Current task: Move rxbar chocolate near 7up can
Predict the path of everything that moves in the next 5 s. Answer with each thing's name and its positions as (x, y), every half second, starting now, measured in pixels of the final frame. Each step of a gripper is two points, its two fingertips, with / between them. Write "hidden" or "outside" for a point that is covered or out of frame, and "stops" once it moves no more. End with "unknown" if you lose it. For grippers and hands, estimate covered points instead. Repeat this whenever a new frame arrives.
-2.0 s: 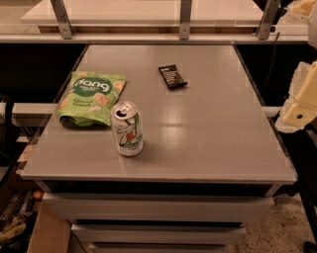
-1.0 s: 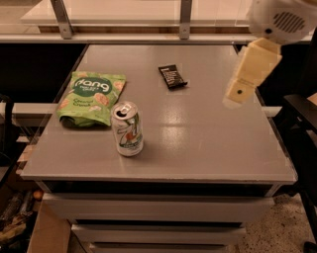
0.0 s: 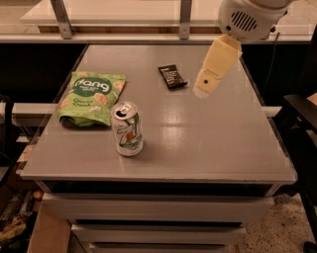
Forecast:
robot gripper: (199, 95)/(221, 49) (187, 87)/(221, 42) (170, 76)/(229, 30) (154, 75)/(218, 44) (146, 74)/(212, 54) (142, 75)/(208, 60) (138, 76)/(204, 67) (133, 77)/(197, 73) (135, 80)/(195, 76) (140, 82)/(197, 77) (149, 81)/(199, 77)

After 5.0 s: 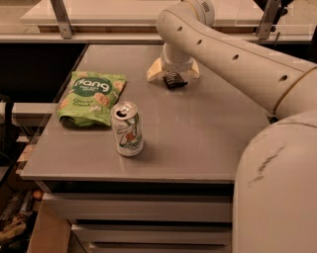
black rxbar chocolate bar: (172, 77) (173, 77) (174, 74) (175, 70) (177, 65) (175, 66) (173, 76) (169, 87) (164, 98) (159, 108) (156, 115)
robot gripper: (149, 81)/(199, 77) (158, 78)/(190, 75) (163, 74)/(188, 71) (166, 69)/(187, 66) (168, 65)/(187, 61) (164, 65)/(184, 61) (162, 75)/(182, 70) (157, 87)/(179, 82) (153, 98)/(174, 93) (147, 107)/(169, 102) (144, 114)/(166, 110)

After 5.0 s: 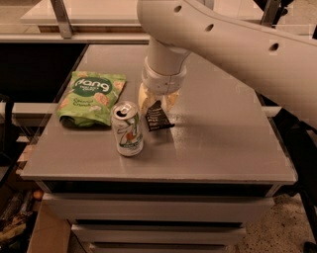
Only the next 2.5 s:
black rxbar chocolate bar: (156, 115) (157, 118) (158, 118) (159, 120) stops
robot gripper: (144, 114)/(166, 110) (145, 117)/(167, 114) (146, 117)/(168, 114) (148, 117)/(171, 114) (133, 111)/(183, 109) (119, 105)/(194, 104)

